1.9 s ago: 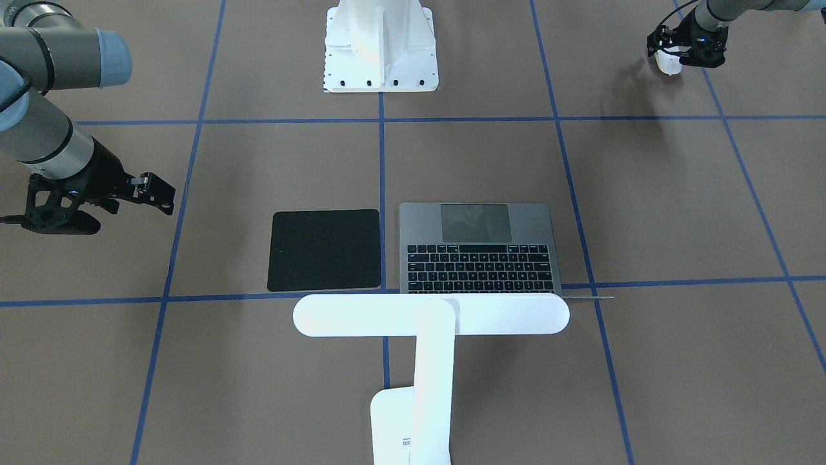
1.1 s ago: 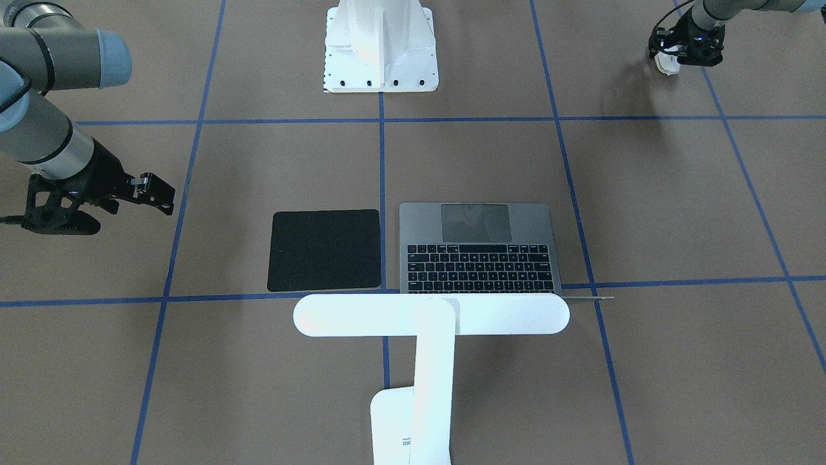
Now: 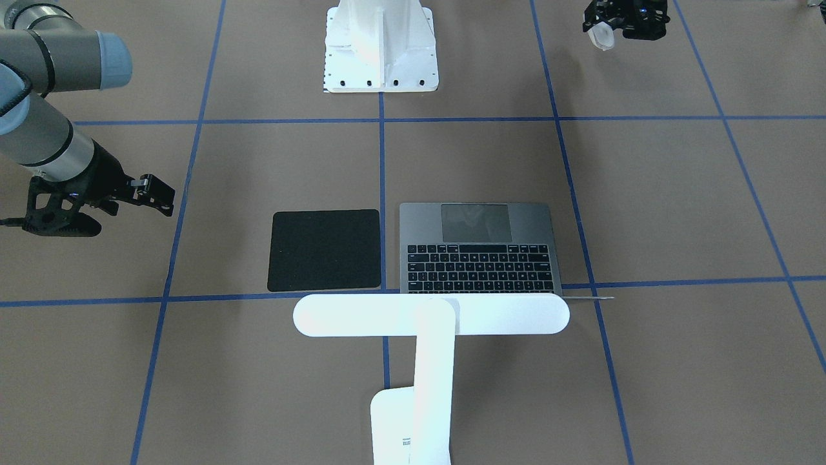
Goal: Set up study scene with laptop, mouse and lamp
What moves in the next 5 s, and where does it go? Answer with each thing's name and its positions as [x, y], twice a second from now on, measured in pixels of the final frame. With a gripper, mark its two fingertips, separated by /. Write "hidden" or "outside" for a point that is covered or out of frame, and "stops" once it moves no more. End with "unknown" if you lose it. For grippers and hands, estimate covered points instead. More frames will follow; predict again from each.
white computer mouse: [600, 34] [537, 62] [477, 100] [420, 154] [378, 194] [351, 222] [333, 239] stops
robot's left gripper: [603, 32]/[582, 30] [545, 48]/[523, 50] [478, 93]/[452, 96] [426, 147]/[398, 152] [372, 194]/[342, 197] [350, 221]/[319, 222] [353, 238]/[323, 237] [352, 233]/[323, 231] [351, 230]/[322, 228] [357, 230]/[317, 227] [370, 237]/[323, 235]
robot's right gripper: [169, 211]/[118, 210] [161, 209]/[111, 207] [143, 209]/[92, 205] [125, 210]/[73, 206] [119, 211]/[68, 206] [119, 212]/[67, 207] [119, 213]/[67, 208] stops

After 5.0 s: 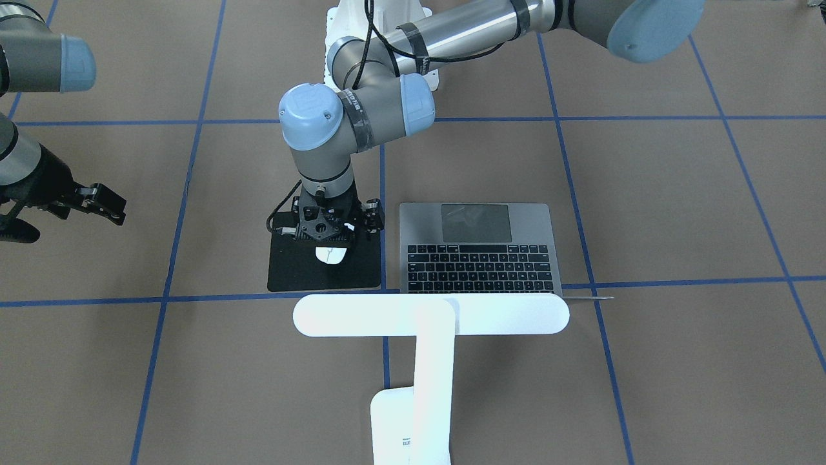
robot's left gripper: [369, 237]/[323, 235] [468, 209]/[420, 204] [666, 196]/[613, 184] outside outside outside outside outside stops
robot's right gripper: [120, 219]/[68, 213] [101, 235]/[47, 228] [16, 219]/outside outside outside outside outside outside outside outside outside

